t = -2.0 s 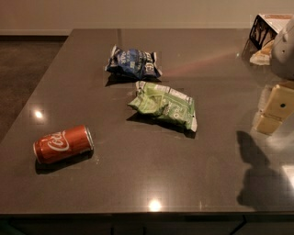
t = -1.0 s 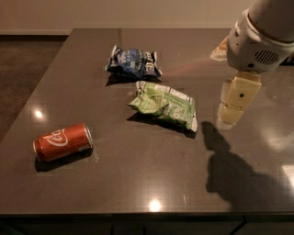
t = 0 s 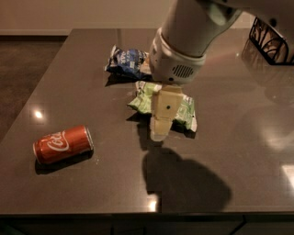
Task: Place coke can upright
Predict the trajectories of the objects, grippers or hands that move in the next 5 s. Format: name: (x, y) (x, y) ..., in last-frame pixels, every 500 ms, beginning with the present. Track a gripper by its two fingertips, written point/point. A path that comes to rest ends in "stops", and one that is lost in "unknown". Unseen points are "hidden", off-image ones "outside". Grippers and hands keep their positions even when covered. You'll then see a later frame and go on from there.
robot gripper: (157, 138)/(143, 70) (133, 141)/(117, 74) (116, 142)/(99, 77) (108, 146)/(90, 81) (103, 154)/(84, 90) (97, 161)/(79, 97) (89, 165)/(70, 101) (83, 166)/(62, 102) (76, 167)/(55, 104) (74, 169)/(54, 109) (62, 174)/(47, 118)

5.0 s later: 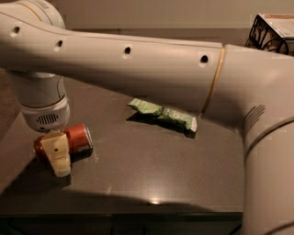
red coke can: (63, 143) (61, 148) (57, 150) (64, 140) (79, 127) (89, 117) (99, 108) (100, 106) (100, 106) (98, 104) (96, 103)
robot gripper: (62, 174)/(47, 118) (52, 171)/(48, 136) (46, 170)/(46, 141) (52, 158)/(53, 130) (70, 140)/(70, 115) (81, 129)/(79, 103) (92, 117)/(88, 91) (92, 112)/(91, 88) (90, 112)/(91, 86) (86, 108)/(91, 85) (84, 106)/(90, 83)

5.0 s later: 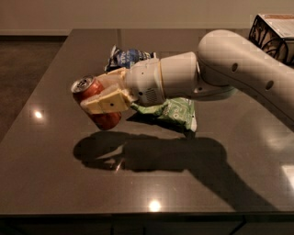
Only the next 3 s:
red coke can: (96, 103) (97, 105) (99, 108) (101, 114) (102, 118) stops
robot gripper: (84, 106)/(90, 83) (86, 108)/(93, 84) (89, 112)/(96, 88) (91, 118)/(98, 94) (93, 122)/(100, 97) (95, 124)/(101, 98) (94, 125)/(102, 96)

